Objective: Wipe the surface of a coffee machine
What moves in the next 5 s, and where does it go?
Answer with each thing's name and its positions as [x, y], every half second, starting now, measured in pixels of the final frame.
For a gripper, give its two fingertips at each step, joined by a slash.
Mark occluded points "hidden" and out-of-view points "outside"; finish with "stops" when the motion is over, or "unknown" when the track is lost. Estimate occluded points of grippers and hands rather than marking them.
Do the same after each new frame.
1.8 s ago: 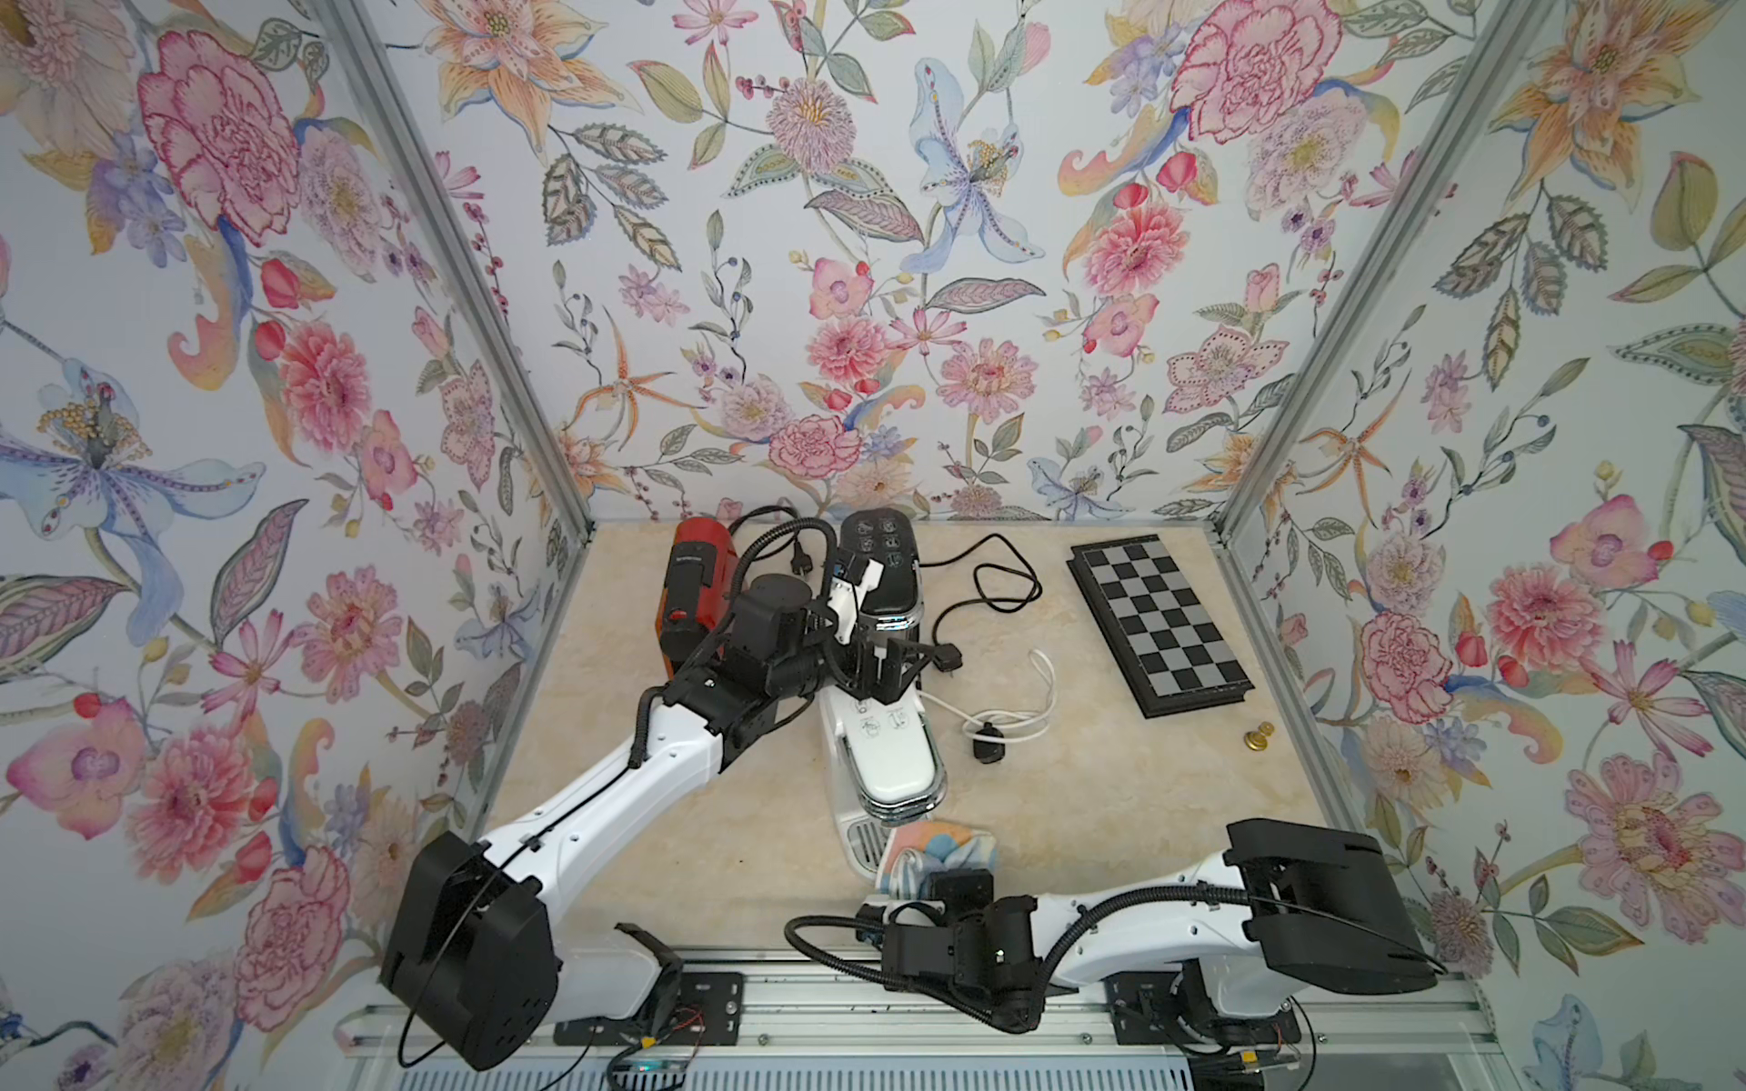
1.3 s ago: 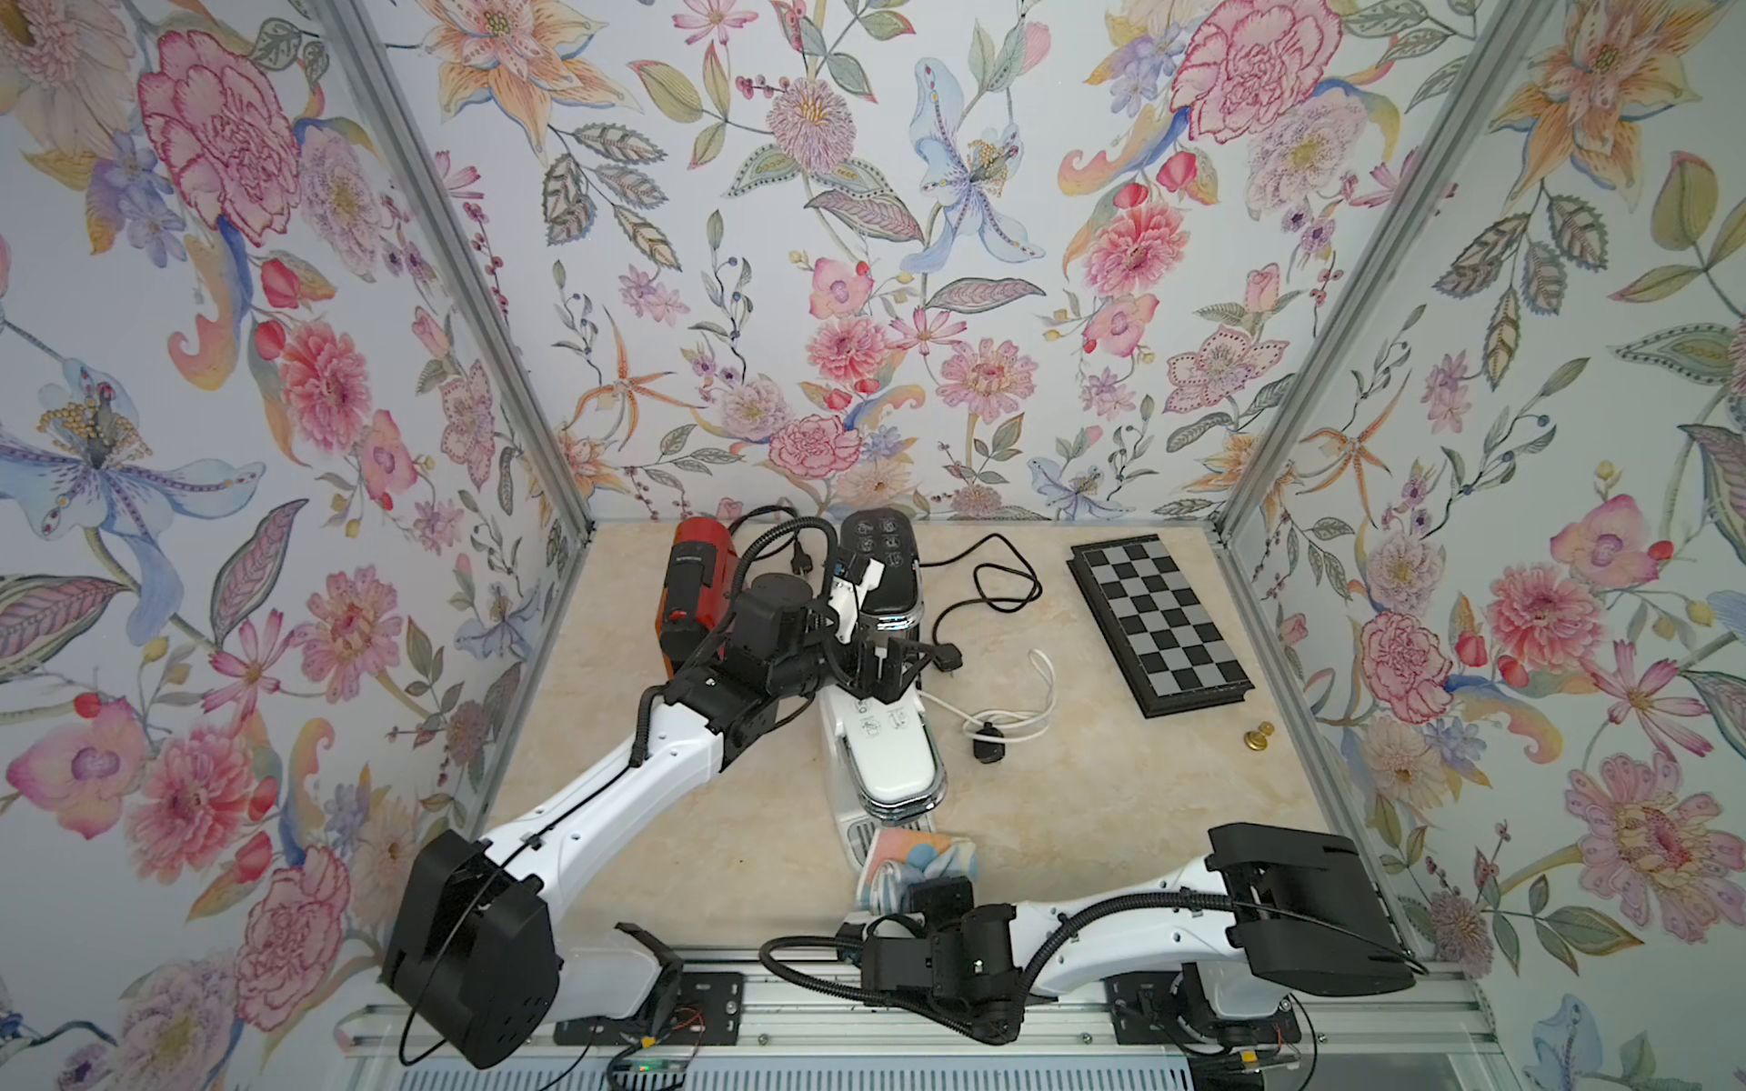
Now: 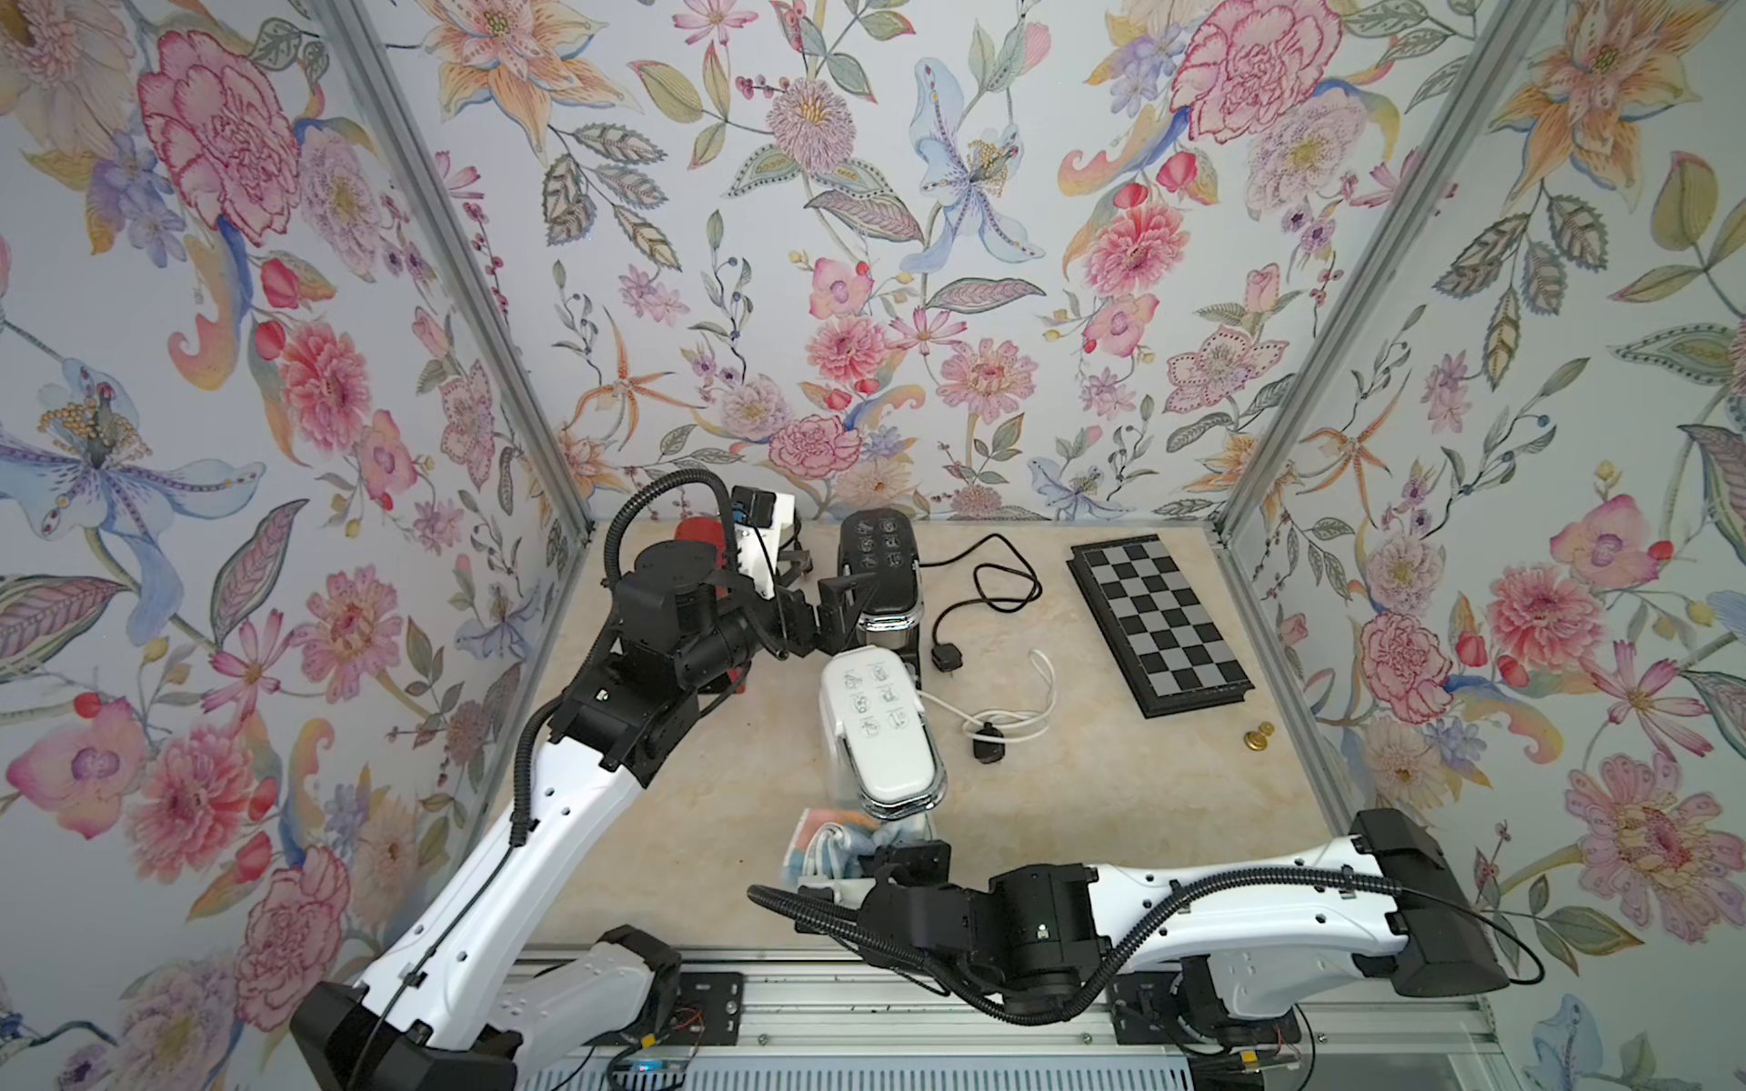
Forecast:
multicolored cloth: [840, 856] [905, 839] [977, 805] [963, 766] [958, 766] [959, 754] [959, 741] [952, 721] [920, 705] [916, 706] [906, 698]
robot's left gripper: [811, 557]/[875, 580] [871, 595]/[930, 618] [882, 613]/[939, 635] [883, 622]/[940, 643] [885, 621]/[942, 641] [886, 619]/[942, 641] [882, 615]/[939, 638] [897, 640]/[939, 692] [915, 677]/[931, 732] [924, 691]/[931, 732] [927, 705]/[927, 713]
robot's right gripper: [863, 867]/[864, 858] [918, 846]/[921, 837] [977, 811]/[981, 803] [979, 760]/[984, 754] [960, 771]/[964, 764] [960, 799]/[963, 792] [972, 840]/[975, 833] [965, 735]/[969, 730] [933, 725]/[935, 718] stops

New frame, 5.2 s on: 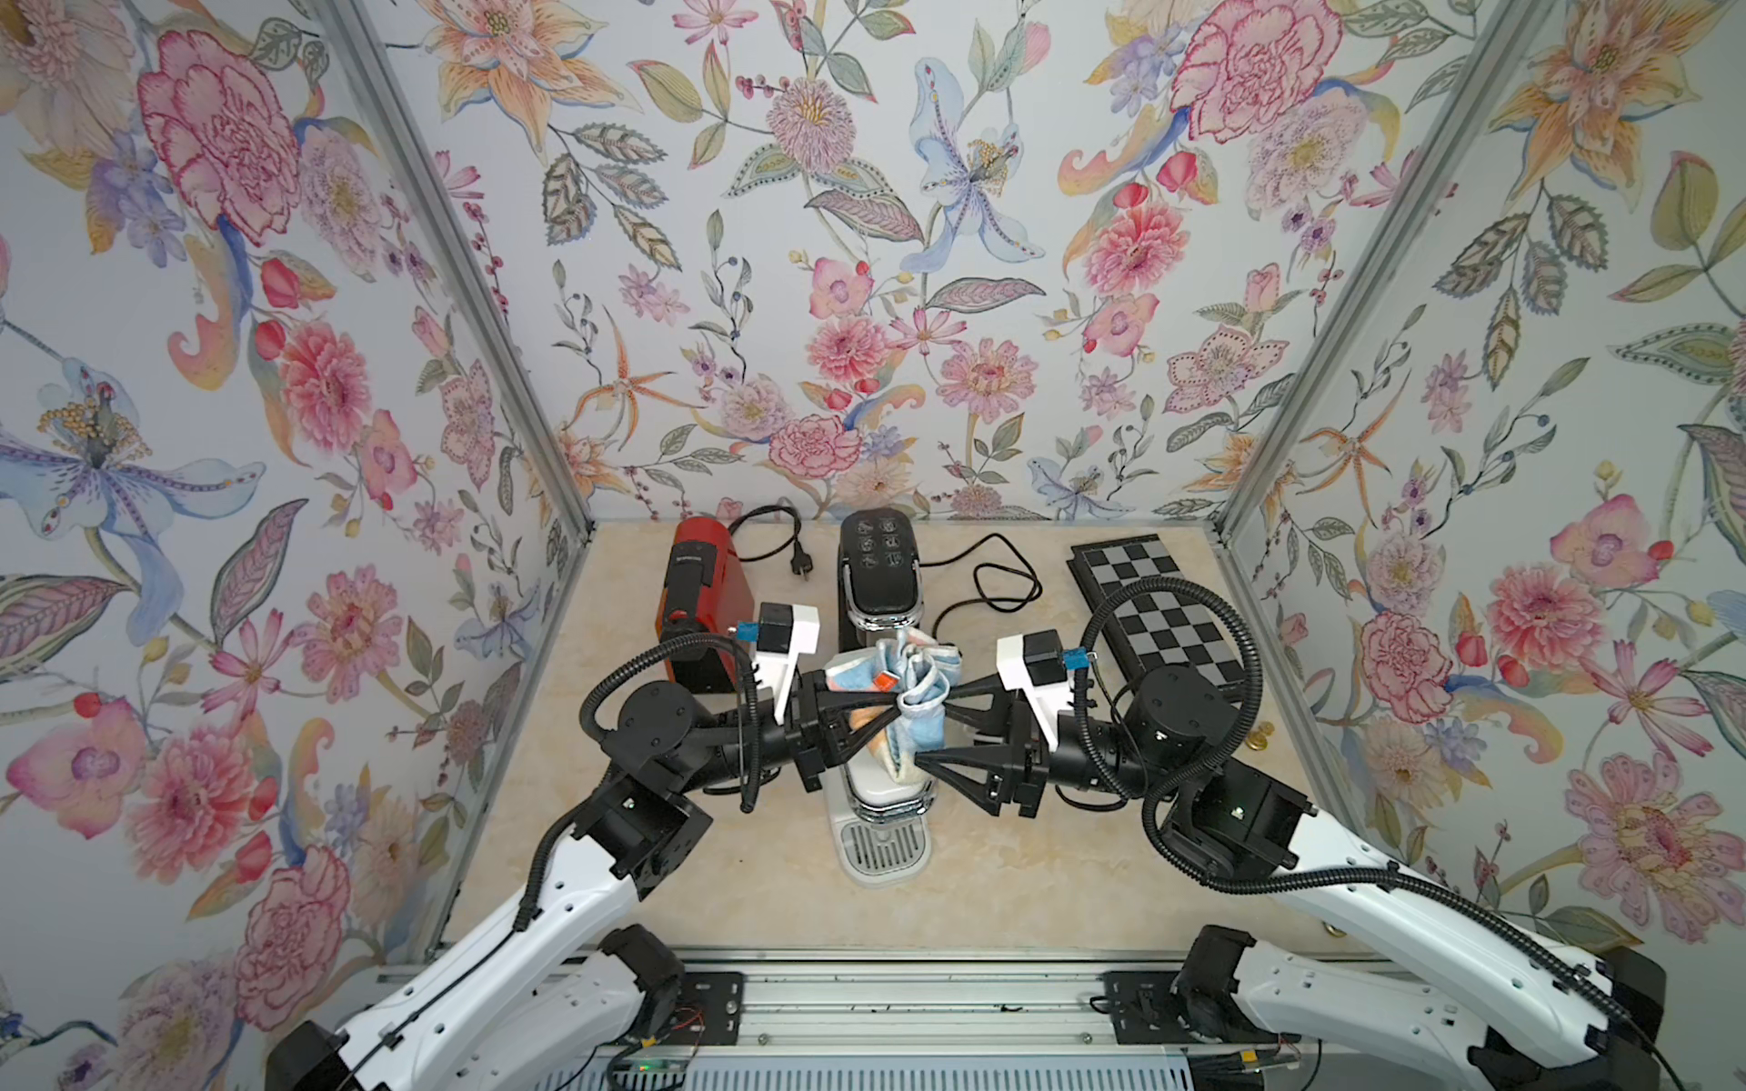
multicolored cloth: [900, 693] [781, 672] [757, 697] [781, 724] [794, 736] [801, 727] [806, 710] [822, 745] [857, 791] [827, 788] [832, 788]
robot's left gripper: [903, 688]/[905, 696] [773, 652]/[780, 654] [749, 696]/[757, 697] [792, 716]/[799, 719] [797, 731]/[803, 733] [812, 723]/[817, 725] [812, 694]/[818, 695] [832, 739]/[837, 741] [868, 777]/[873, 778] [830, 778]/[836, 778] [831, 781]/[837, 780]
robot's right gripper: [917, 754]/[926, 699] [860, 713]/[913, 655] [841, 734]/[906, 684] [849, 724]/[911, 686] [847, 718]/[910, 686] [847, 711]/[908, 682] [847, 702]/[907, 677] stops

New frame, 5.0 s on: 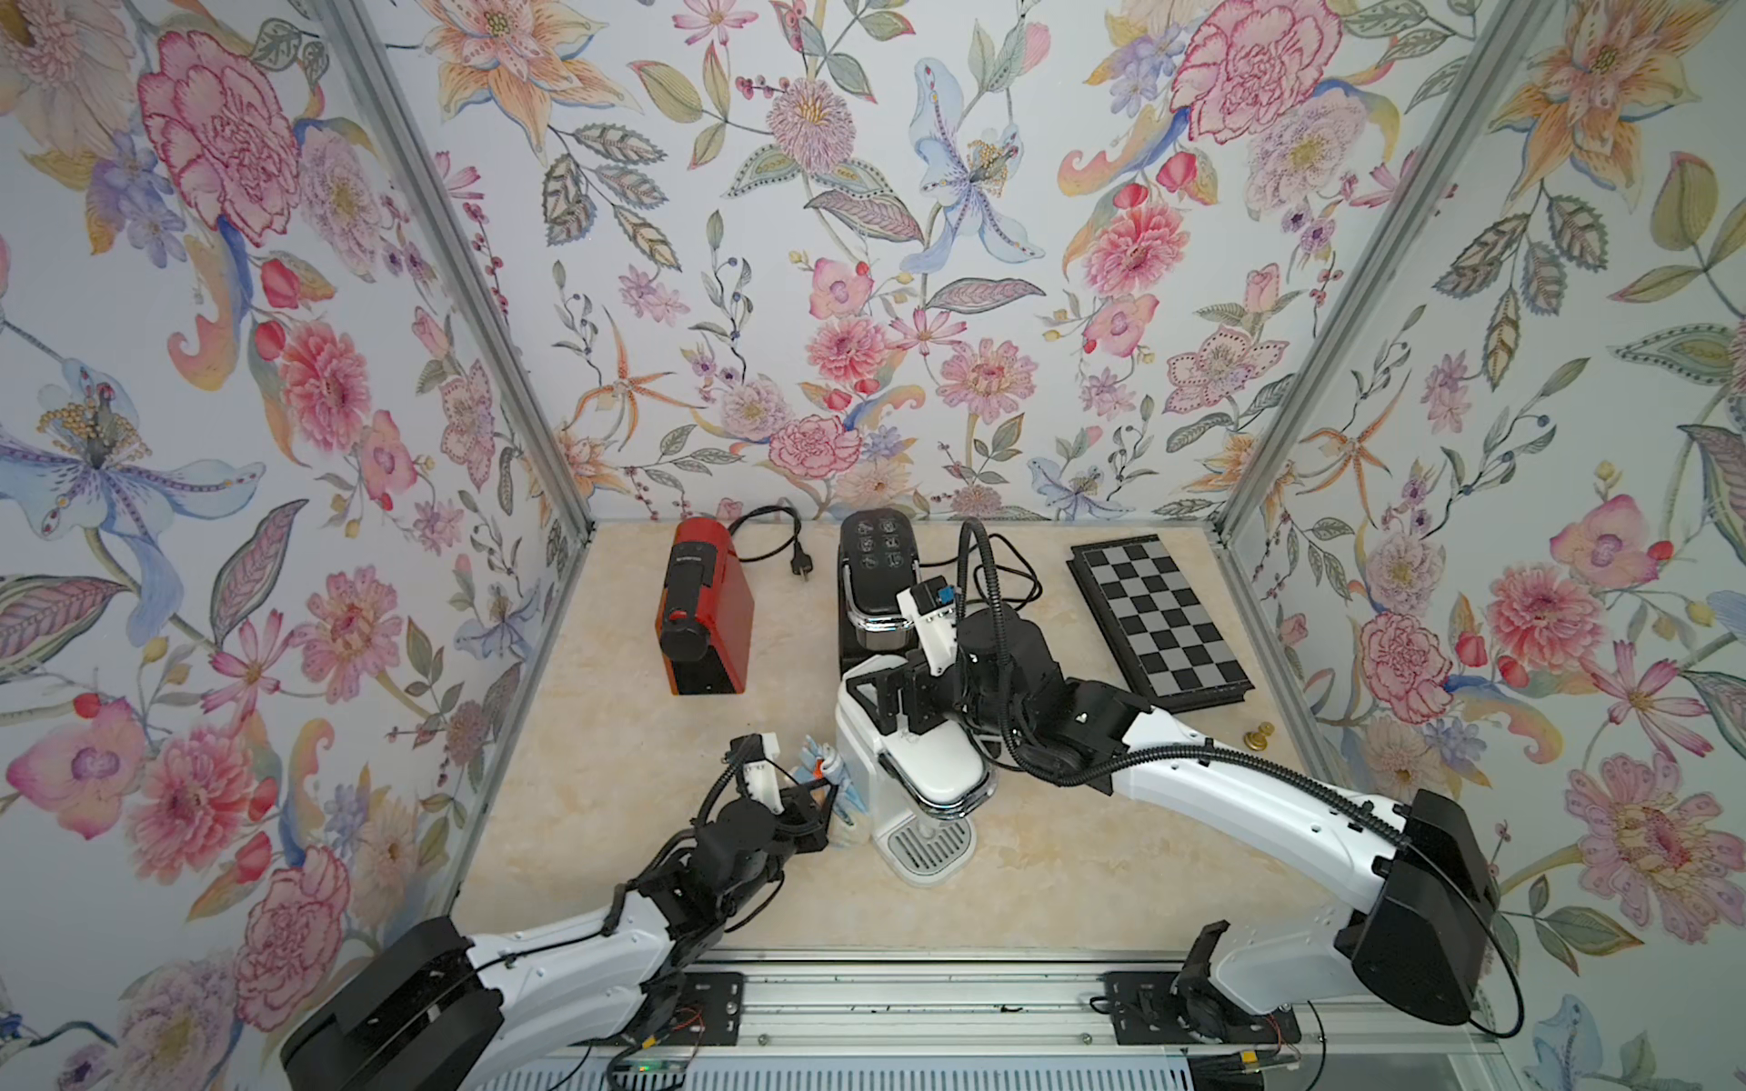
multicolored cloth: [832, 788] [833, 776] [838, 697] [835, 693] [820, 711] [813, 734] [821, 761] [835, 810] [848, 835] [864, 812] [818, 746]
robot's left gripper: [831, 781]/[837, 779] [834, 774]/[840, 772] [848, 683]/[853, 684] [845, 686]/[849, 687] [819, 713]/[824, 712] [821, 719]/[826, 717] [826, 749]/[832, 746] [837, 787]/[843, 783] [851, 813]/[858, 810] [860, 786]/[867, 784] [862, 718]/[868, 717]

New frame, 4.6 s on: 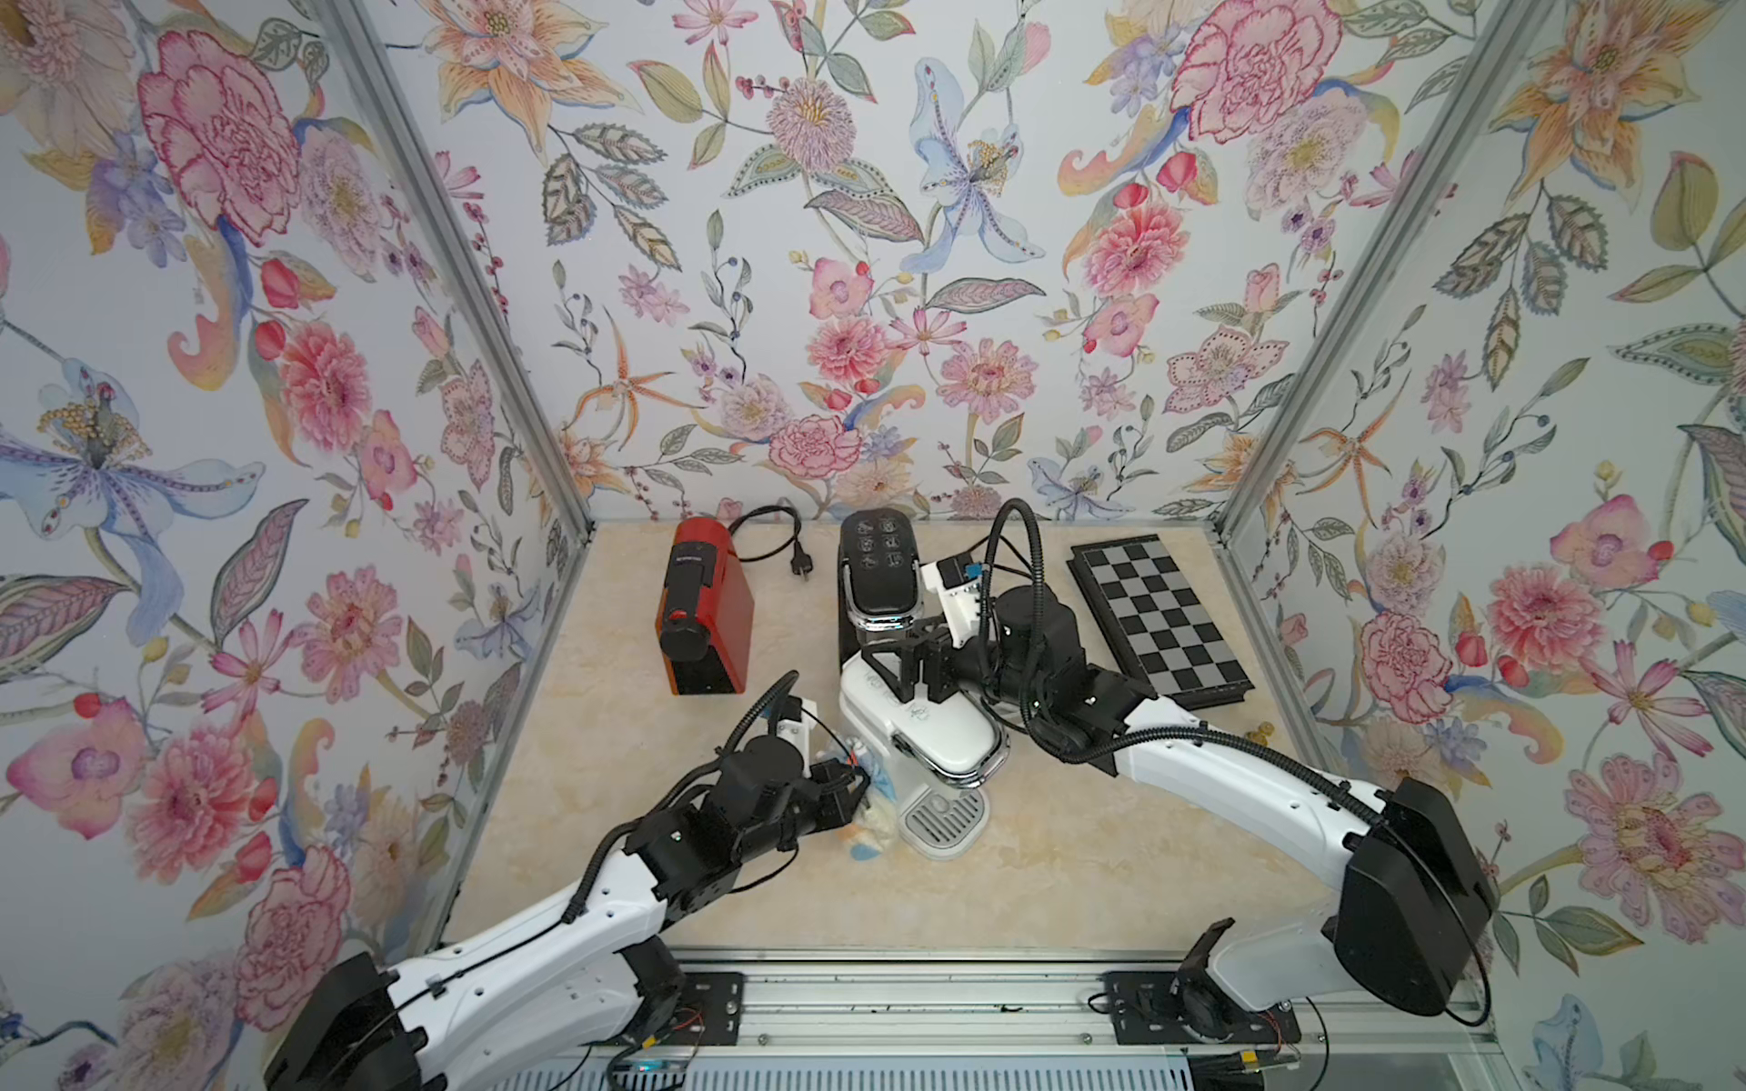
multicolored cloth: [868, 805] [806, 732] [745, 659] [735, 642] [760, 663] [784, 683] [810, 692] [846, 706] [856, 711] [846, 709] [818, 706]
white coffee machine: [917, 745] [914, 746] [912, 747] [909, 752] [905, 760] [901, 769] [916, 781] [942, 801] [957, 813] [953, 811] [948, 801]
robot's left gripper: [865, 773]/[872, 771] [846, 693]/[853, 692] [716, 609]/[724, 606] [749, 629]/[756, 627] [786, 645]/[793, 644] [793, 677]/[799, 676] [813, 684]/[820, 683] [856, 708]/[862, 709] [864, 718]/[871, 719] [841, 709]/[848, 710] [822, 705]/[829, 705]
robot's right gripper: [860, 664]/[909, 639] [852, 668]/[899, 640] [853, 677]/[905, 642] [845, 698]/[894, 652] [829, 728]/[868, 670] [840, 737]/[874, 671] [900, 753]/[937, 705] [896, 753]/[921, 711] [906, 760]/[934, 715] [880, 776]/[908, 722] [870, 787]/[886, 720]

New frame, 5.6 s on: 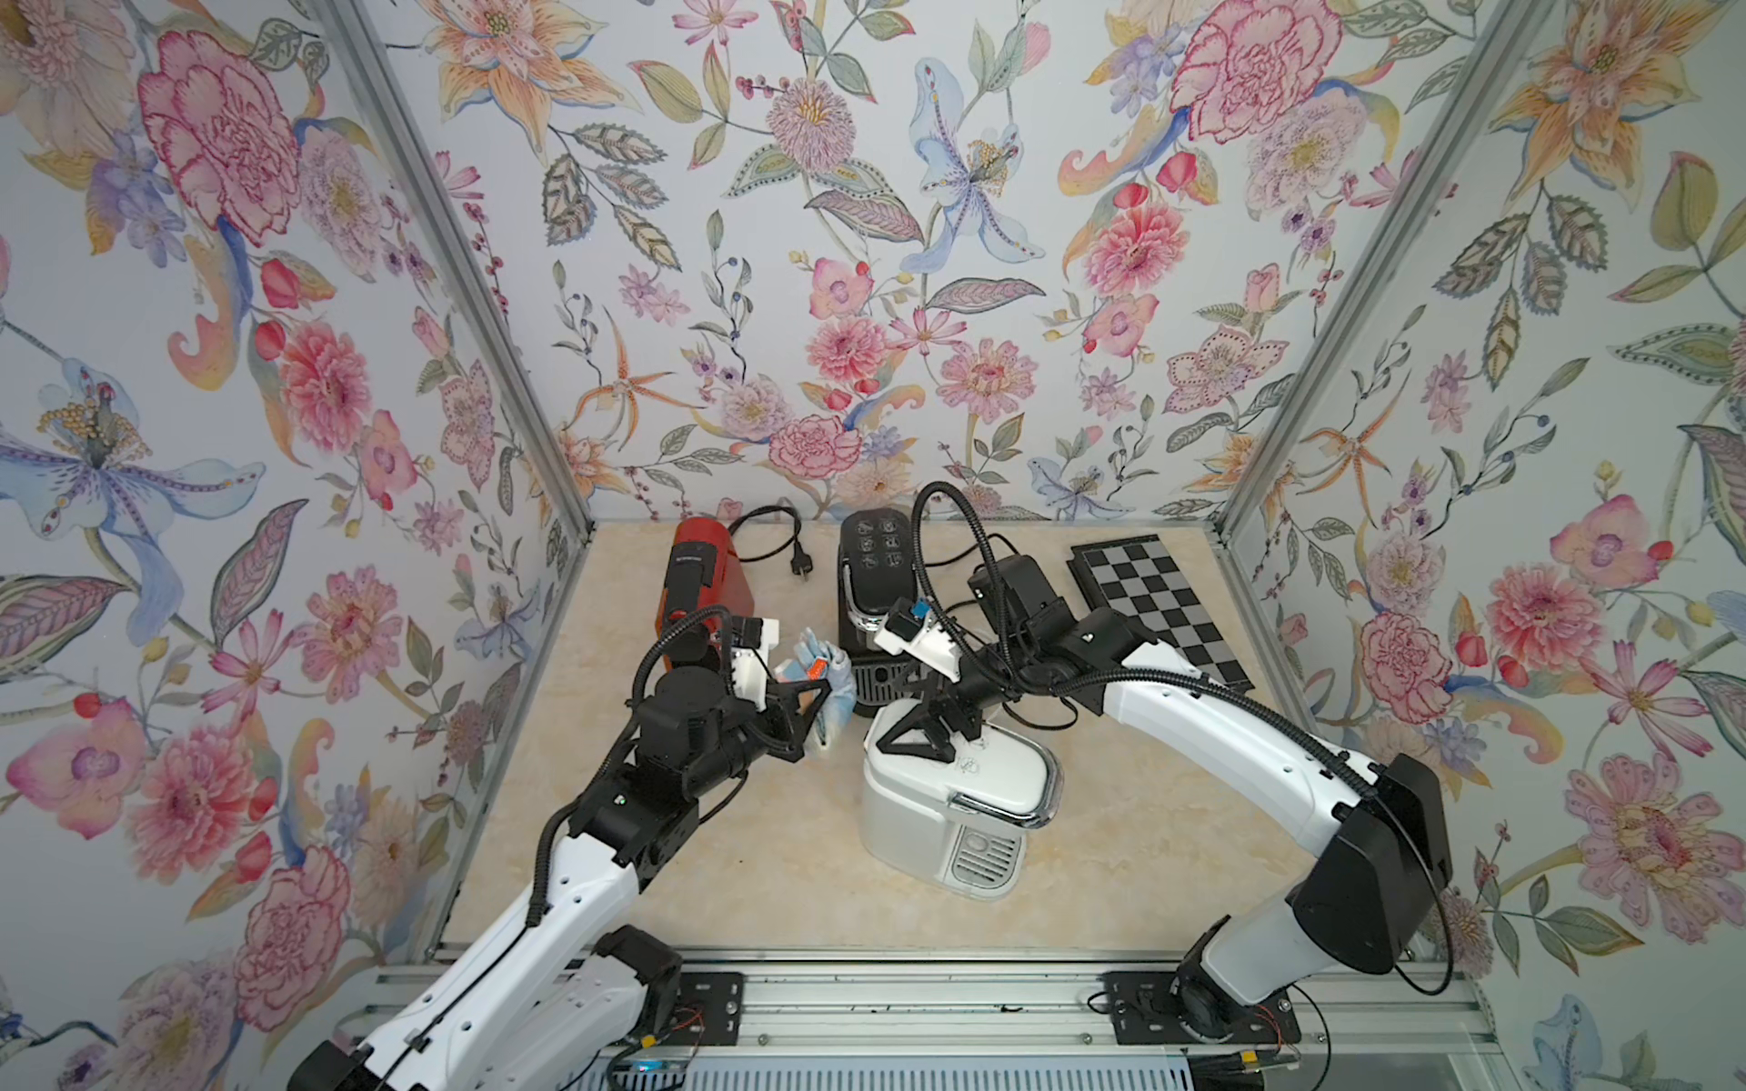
multicolored cloth: [816, 687] [848, 698] [844, 735] [840, 763] [840, 759] [840, 754] [840, 770] [841, 801] [846, 837] [863, 761] [881, 685]
robot's left gripper: [821, 682]/[829, 684] [856, 694]/[862, 697] [860, 705]/[866, 708] [852, 763]/[857, 764] [857, 731]/[862, 732] [861, 721]/[865, 722] [851, 784]/[856, 783] [851, 783]/[855, 783] [848, 822]/[854, 819] [869, 733]/[875, 732] [895, 681]/[901, 683]
robot's right gripper: [883, 746]/[897, 689] [925, 760]/[956, 702] [905, 760]/[938, 698] [899, 752]/[934, 691] stops

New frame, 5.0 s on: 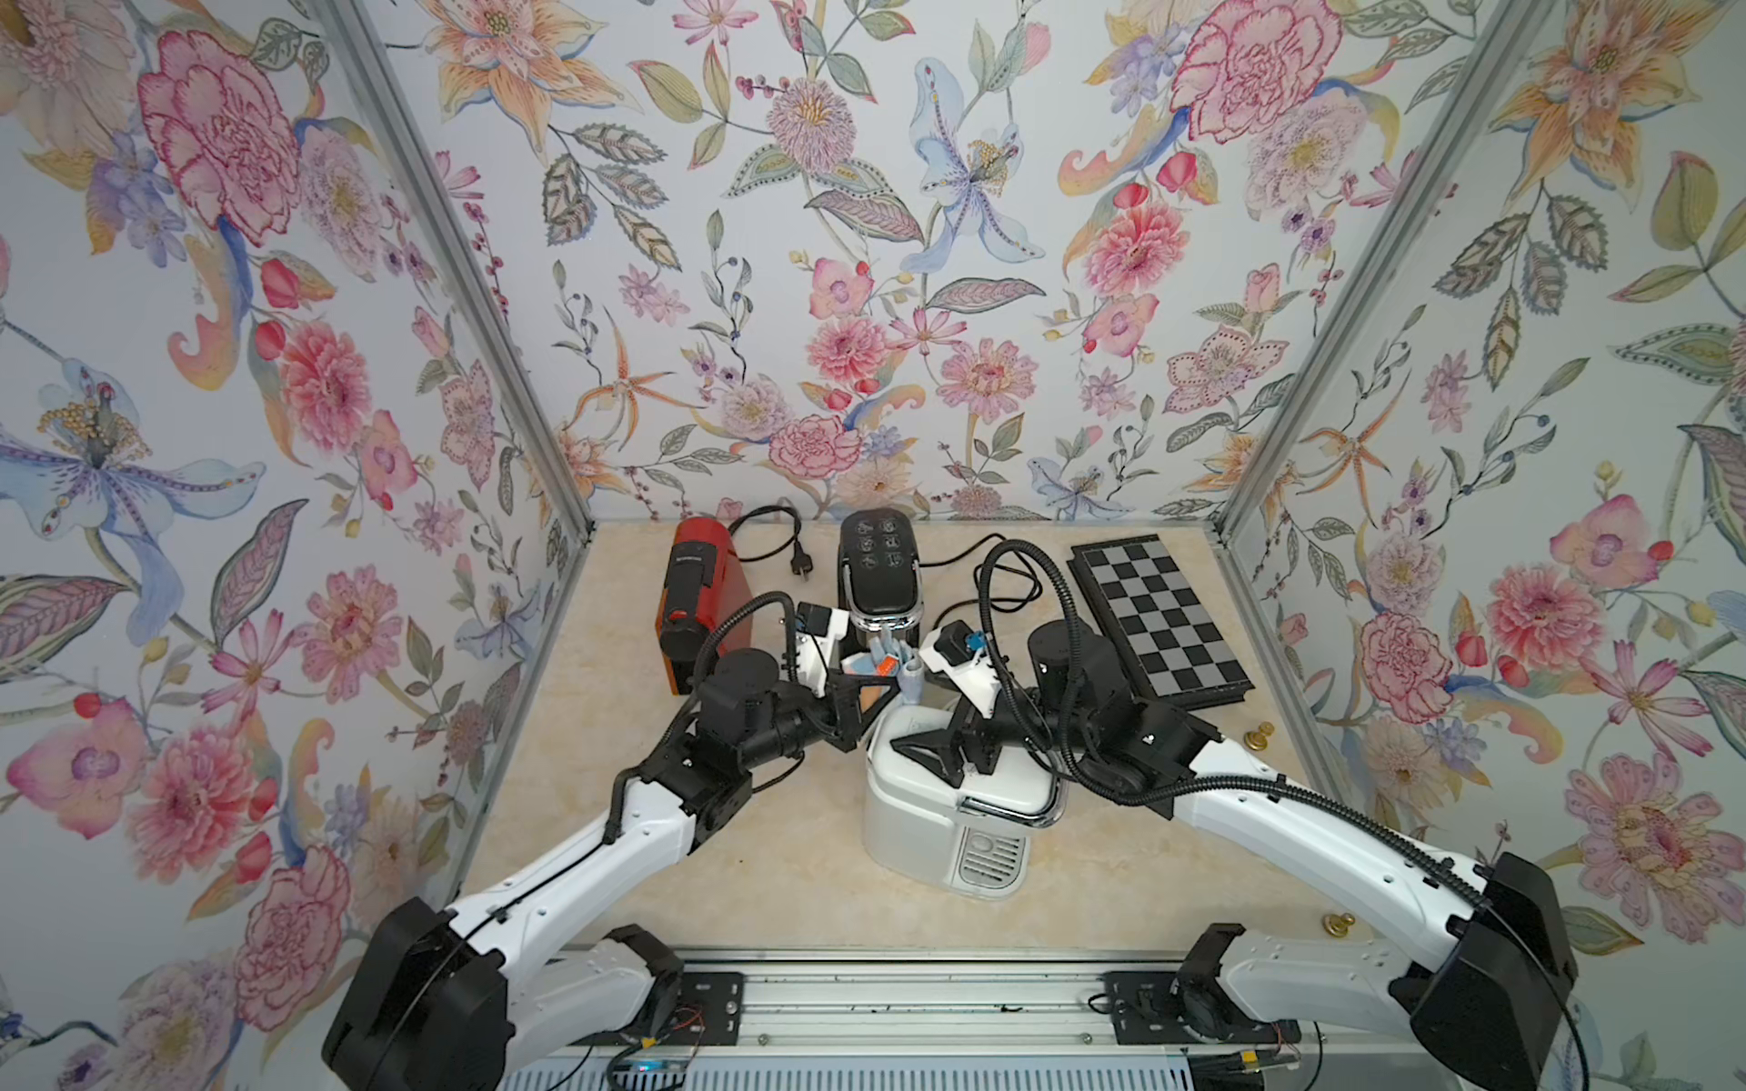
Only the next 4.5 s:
multicolored cloth: [881, 685] [846, 712] [794, 780] [788, 775] [782, 770] [776, 768] stops
robot's left gripper: [895, 681]/[901, 683] [847, 709]/[853, 710] [793, 762]/[801, 762] [754, 748]/[819, 741] [749, 724]/[815, 717] [743, 754]/[800, 736] [734, 734]/[798, 723] [736, 725]/[801, 717] [734, 705]/[793, 697] [810, 763]/[863, 761]
robot's right gripper: [893, 751]/[924, 688] [905, 746]/[936, 684] [951, 753]/[986, 703] [968, 752]/[1006, 709] [953, 762]/[988, 715] [924, 781]/[961, 722] [926, 774]/[964, 716] [917, 769]/[954, 711] [884, 770]/[920, 703] [937, 754]/[980, 697]

